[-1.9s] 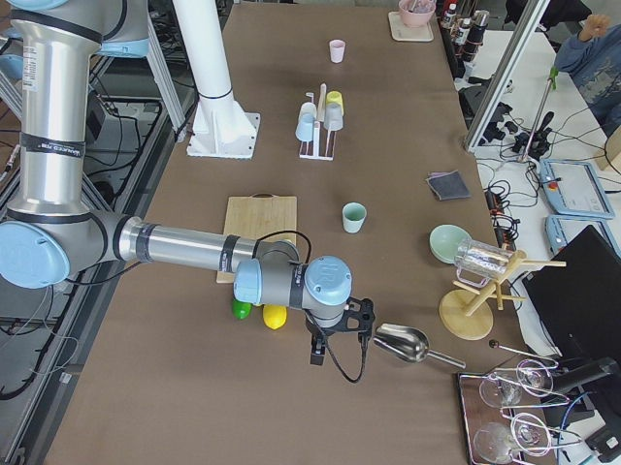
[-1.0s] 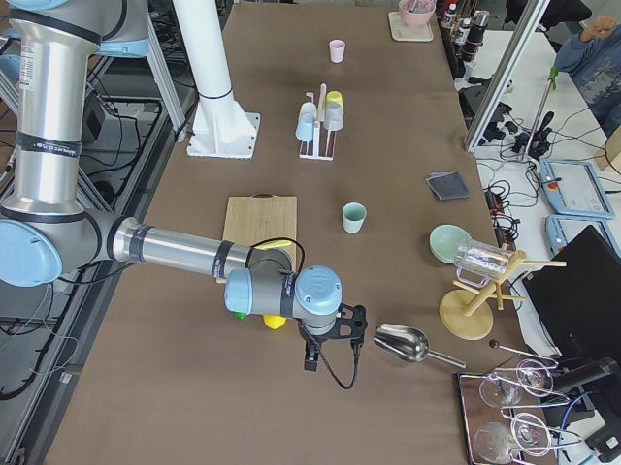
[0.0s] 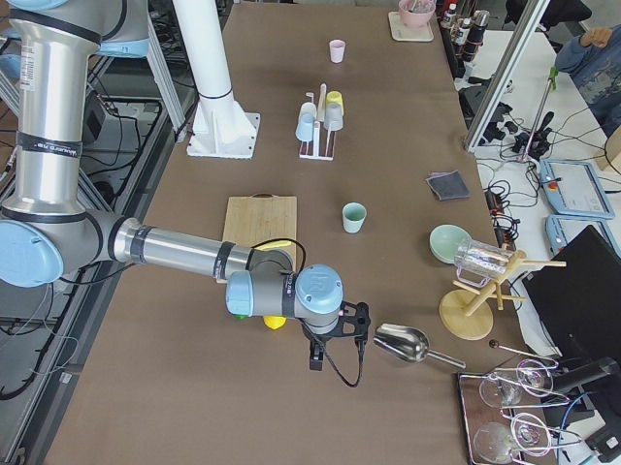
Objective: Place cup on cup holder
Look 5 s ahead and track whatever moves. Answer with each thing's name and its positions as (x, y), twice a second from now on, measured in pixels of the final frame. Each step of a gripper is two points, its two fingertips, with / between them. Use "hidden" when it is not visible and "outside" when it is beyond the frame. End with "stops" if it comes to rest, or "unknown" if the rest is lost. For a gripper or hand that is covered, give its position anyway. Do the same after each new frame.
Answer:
robot's left gripper: outside outside outside outside outside outside/(357, 5) (362, 17)/(361, 28) (363, 33)/(361, 44) (361, 35)/(360, 46) (358, 37)/(359, 47) (357, 40)/(357, 50)
robot's right gripper: (321, 324)/(317, 360) (318, 331)/(314, 367) (330, 315)/(330, 351) (345, 280)/(349, 313) (361, 234)/(370, 261) (364, 200)/(375, 222) (371, 187)/(383, 207) (376, 185)/(389, 201) (363, 189)/(380, 203) (353, 198)/(374, 210) (347, 204)/(370, 214)

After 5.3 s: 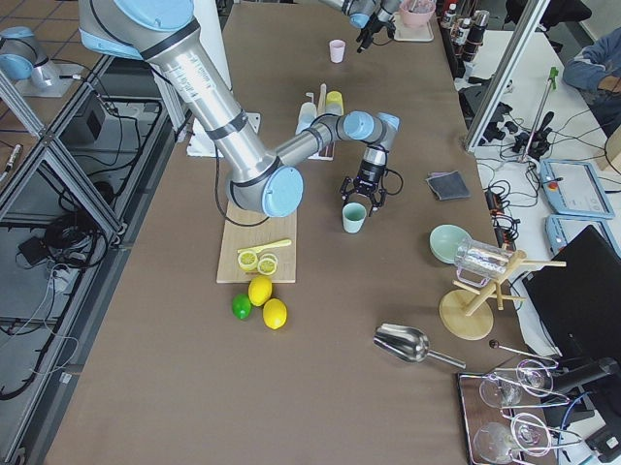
mint green cup: (354, 218) (354, 218) (353, 218) (350, 219) (349, 220) (348, 219) (350, 216) (351, 213) (352, 210) (353, 207) (354, 204)
robot's left gripper: (355, 43)/(356, 53) (351, 46)/(351, 56) (347, 48)/(345, 57) (344, 49)/(341, 57) (343, 48)/(339, 57) (341, 50)/(337, 59) (339, 52)/(335, 61) (337, 53)/(333, 62) stops
robot's right gripper: (344, 208)/(367, 216) (340, 212)/(364, 221) (337, 217)/(361, 226) (334, 221)/(358, 229) (333, 222)/(356, 231) (335, 225)/(354, 232) (338, 225)/(355, 231) (341, 224)/(359, 230) (343, 214)/(362, 221) (339, 210)/(358, 217) (336, 205)/(355, 211)

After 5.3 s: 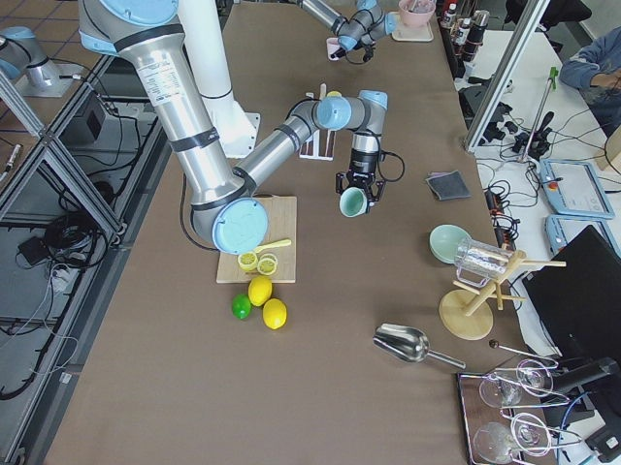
mint green cup: (354, 201) (358, 197) (363, 192) (365, 182) (362, 162) (360, 143) (358, 124) (356, 108) (353, 107) (351, 106) (345, 111)
pink cup: (334, 48) (344, 42) (354, 36) (367, 32) (379, 36) (374, 44) (368, 52) (363, 57) (357, 44) (350, 31) (335, 43)
robot's left gripper: (333, 51)/(329, 57) (338, 43)/(335, 49) (352, 37)/(348, 43) (370, 33)/(363, 39) (386, 37)/(379, 44) (394, 52)/(388, 59) (384, 66)/(377, 69) (371, 61)/(360, 61) (363, 44)/(351, 43) (360, 34)/(347, 33) (346, 45)/(333, 44)
robot's right gripper: (345, 208)/(365, 213) (353, 207)/(374, 210) (358, 200)/(378, 202) (359, 182)/(378, 184) (356, 156)/(374, 161) (354, 131)/(371, 139) (353, 113)/(368, 123) (354, 96)/(367, 107) (357, 95)/(369, 107) (349, 98)/(361, 109) (342, 103)/(354, 114)

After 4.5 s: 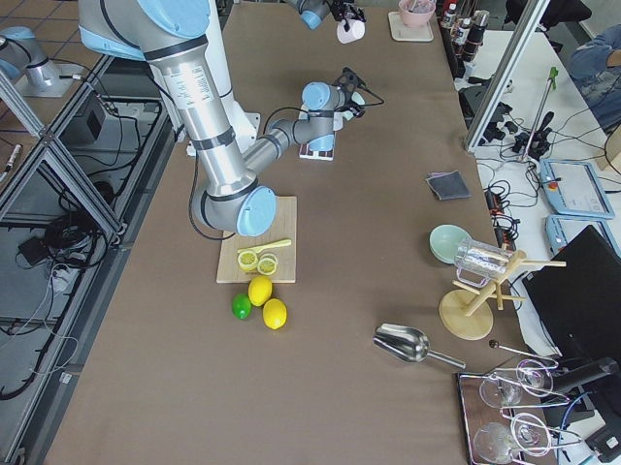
mint green cup: (351, 106) (345, 111) (342, 113) (341, 114) (339, 114) (337, 114) (336, 114) (334, 120) (333, 129) stops
pink cup: (350, 31) (335, 43) (321, 55) (314, 63) (312, 65) (310, 68) (312, 72) (314, 76) (315, 80) stops
robot's left gripper: (360, 34)/(347, 33) (346, 45)/(333, 44) (329, 55)/(316, 58) (325, 67)/(312, 71) (326, 63)/(313, 67) (321, 65)/(309, 70) (322, 69)/(310, 74) (325, 73)/(314, 79) (326, 76)/(315, 82) stops
robot's right gripper: (349, 98)/(361, 109) (342, 103)/(354, 114) (340, 107)/(353, 117) (339, 105)/(351, 115) (337, 106)/(349, 117) (335, 106)/(348, 116) (334, 105)/(346, 115) (331, 103)/(346, 116) (329, 103)/(346, 117) (332, 104)/(349, 118) (338, 103)/(355, 119)

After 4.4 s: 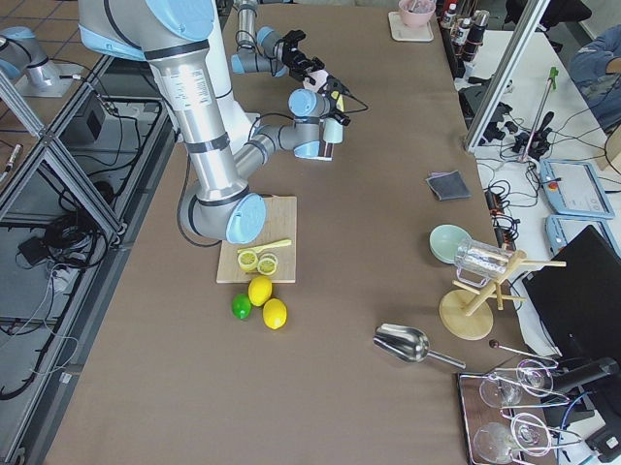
pink cup: (315, 82) (315, 84) (315, 85) (315, 87) (312, 92) (310, 97) stops
robot's left gripper: (326, 78)/(315, 85) (326, 79)/(315, 86) (326, 81)/(315, 87) (326, 81)/(313, 89) (327, 75)/(311, 83) (345, 68)/(329, 80) (372, 62)/(358, 73) (392, 45)/(382, 57) (382, 37)/(375, 50) (366, 33)/(359, 46) (350, 18)/(347, 31)
robot's right gripper: (330, 104)/(347, 118) (336, 102)/(353, 117) (351, 121)/(365, 139) (379, 150)/(390, 170) (395, 193)/(399, 219) (365, 263)/(361, 296) (338, 316)/(331, 352) (337, 319)/(330, 355) (340, 317)/(333, 353) stops

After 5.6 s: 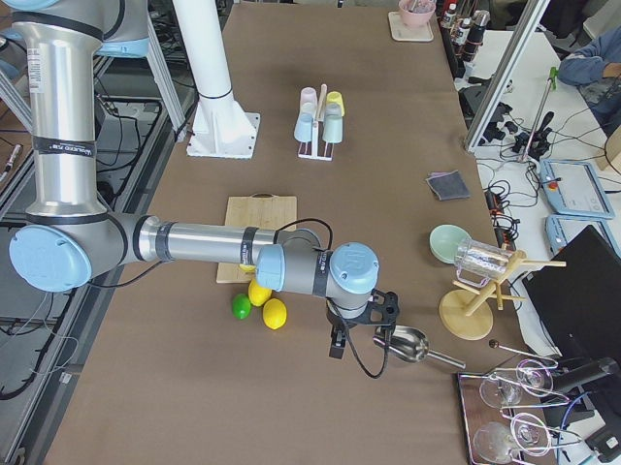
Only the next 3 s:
robot's left gripper: outside/(337, 7) outside stops
robot's right gripper: (343, 313)/(337, 348) (343, 312)/(337, 347) (341, 313)/(335, 348) (342, 312)/(336, 347) (348, 297)/(345, 332) (349, 283)/(349, 318) (349, 283)/(348, 318)

